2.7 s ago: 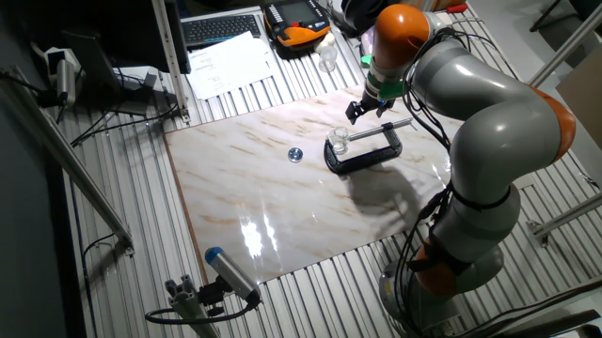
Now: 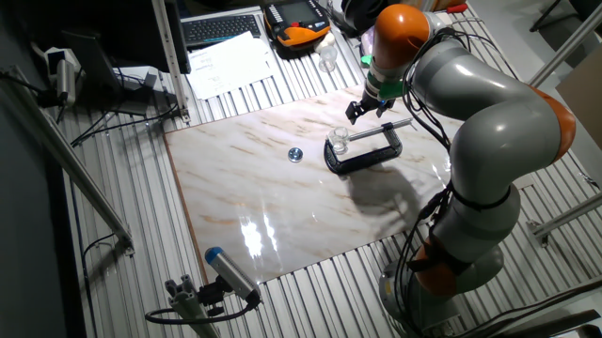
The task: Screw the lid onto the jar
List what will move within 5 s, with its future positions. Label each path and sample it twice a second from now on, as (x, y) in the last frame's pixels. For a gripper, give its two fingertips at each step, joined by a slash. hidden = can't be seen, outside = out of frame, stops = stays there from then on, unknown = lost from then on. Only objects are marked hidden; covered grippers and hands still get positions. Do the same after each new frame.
gripper: (352, 121)/(375, 115) (355, 119)/(372, 117) (360, 119)/(367, 117) (364, 117)/(364, 117) (360, 117)/(360, 117) (351, 121)/(351, 121) (343, 126)/(343, 126) (335, 129)/(335, 129) (332, 133)/(332, 133) (331, 136)/(331, 136) (329, 141)/(329, 141)

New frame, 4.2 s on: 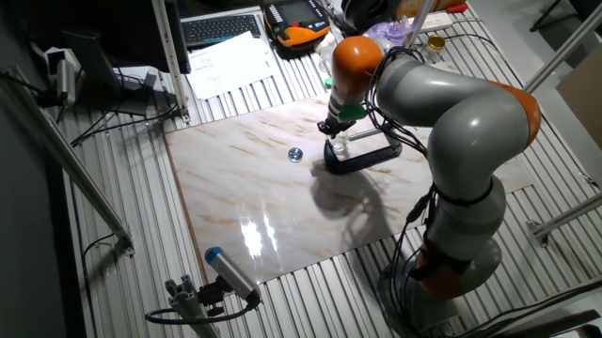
gripper: (331, 135)/(331, 135) (330, 139)/(330, 139) (329, 141)/(329, 141) (329, 141)/(329, 141) (329, 141)/(329, 141) (329, 142)/(329, 142) (323, 140)/(323, 140) (311, 138)/(311, 138) (303, 140)/(303, 140) (299, 142)/(299, 142) (295, 147)/(295, 147)

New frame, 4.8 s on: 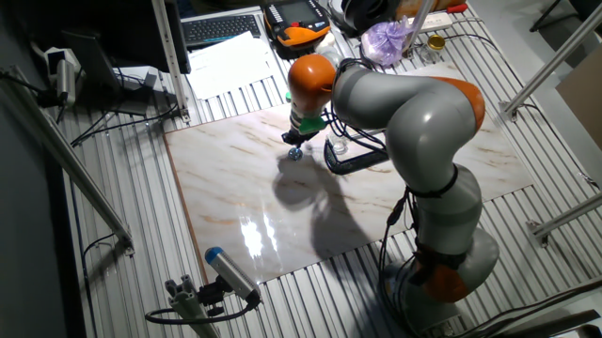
gripper: (297, 145)/(297, 145) (295, 148)/(295, 148) (294, 149)/(294, 149) (293, 150)/(296, 149) (288, 152)/(300, 149) (285, 154)/(303, 150) stops

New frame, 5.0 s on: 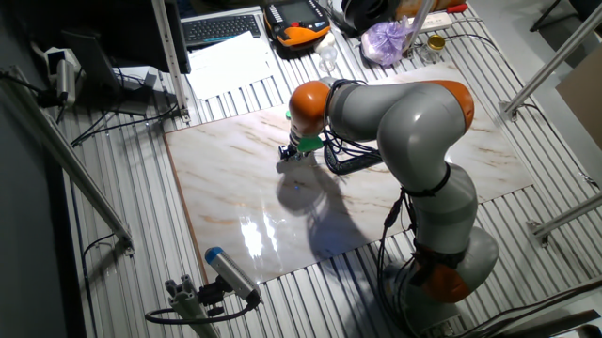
small silver jar lid: (295, 155) (296, 155) (296, 155) (296, 155) (297, 153) (298, 150) (301, 147) (306, 144) (311, 141) (319, 139) (324, 139)
gripper: (286, 158)/(304, 153) (286, 158)/(304, 153) (286, 158)/(303, 153) (288, 158)/(301, 154) (288, 155)/(302, 152) (290, 152)/(303, 148) (292, 150)/(306, 146) (298, 145)/(311, 141) (304, 143)/(317, 139) (311, 141)/(324, 137) (317, 141)/(330, 136)

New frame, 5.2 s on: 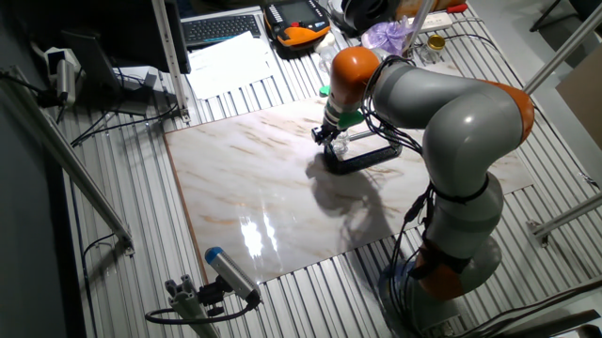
small silver jar lid: (326, 139) (325, 138) (326, 138) (326, 139) (326, 139) (325, 138) (326, 138) (328, 137) (331, 136) (333, 134) (337, 132)
gripper: (318, 141)/(331, 137) (319, 141)/(332, 137) (318, 141)/(331, 137) (318, 141)/(331, 137) (318, 141)/(331, 137) (318, 141)/(331, 137) (318, 141)/(331, 137) (319, 139)/(332, 136) (323, 137)/(336, 133) (327, 136)/(340, 131) (331, 135)/(343, 130)

